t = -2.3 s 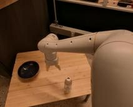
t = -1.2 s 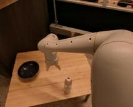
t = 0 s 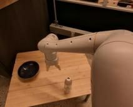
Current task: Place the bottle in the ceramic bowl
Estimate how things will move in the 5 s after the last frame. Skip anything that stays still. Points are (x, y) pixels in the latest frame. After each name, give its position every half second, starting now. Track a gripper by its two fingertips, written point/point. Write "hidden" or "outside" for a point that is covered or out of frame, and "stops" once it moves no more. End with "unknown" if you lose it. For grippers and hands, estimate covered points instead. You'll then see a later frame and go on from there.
robot's right gripper: (47, 69)/(60, 68) (47, 69)/(60, 68) (47, 67)/(60, 65) (54, 61)/(67, 59) (60, 63)/(73, 61) (60, 69)/(74, 68) (58, 79)/(74, 78) (58, 82)/(74, 81) (59, 83)/(75, 82) (58, 79)/(72, 77) (60, 79)/(73, 77)

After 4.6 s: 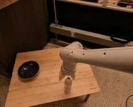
small clear bottle with white cap: (68, 85) (68, 85) (68, 85) (68, 85) (68, 85) (68, 84) (68, 82) (65, 67) (58, 54) (41, 52) (26, 57)
robot's right gripper: (59, 78)/(73, 77) (60, 79)/(74, 77) (60, 82)/(74, 80) (60, 82)/(73, 81) (60, 82)/(73, 81) (65, 81)/(69, 80) (67, 79)/(68, 79) (66, 65)/(67, 65) (57, 51)/(58, 50) (41, 49)/(42, 49) (24, 54)/(25, 53)

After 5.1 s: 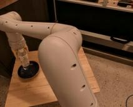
small clear bottle with white cap: (23, 58) (24, 60) (25, 63) (26, 64) (26, 65) (27, 66) (27, 66) (28, 67) (29, 67) (30, 67) (30, 67)
robot's right gripper: (21, 55)/(22, 55) (20, 59)/(21, 59) (23, 60)/(24, 60) (25, 61)/(26, 61) (25, 63)/(26, 62) (24, 63)/(25, 62) (23, 65)/(27, 62) (20, 68)/(30, 60) (20, 69)/(32, 60) stops

